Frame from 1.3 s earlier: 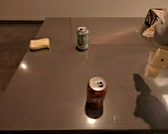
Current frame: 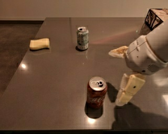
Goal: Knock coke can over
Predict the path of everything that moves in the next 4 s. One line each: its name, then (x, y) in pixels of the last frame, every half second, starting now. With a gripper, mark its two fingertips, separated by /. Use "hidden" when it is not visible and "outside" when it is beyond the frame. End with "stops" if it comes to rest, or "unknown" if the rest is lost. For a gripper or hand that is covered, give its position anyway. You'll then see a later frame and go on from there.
red coke can: (97, 93) (97, 93) (96, 92) (96, 89) (98, 82) (100, 75) (98, 71) (95, 69) (93, 68)
robot gripper: (119, 104)/(109, 53) (109, 110)/(99, 59) (99, 106)/(92, 68) (93, 97)/(90, 73) (94, 88)/(92, 69) (96, 80)/(94, 65) (94, 76)/(93, 63) (90, 74)/(90, 62) (87, 73)/(87, 62)

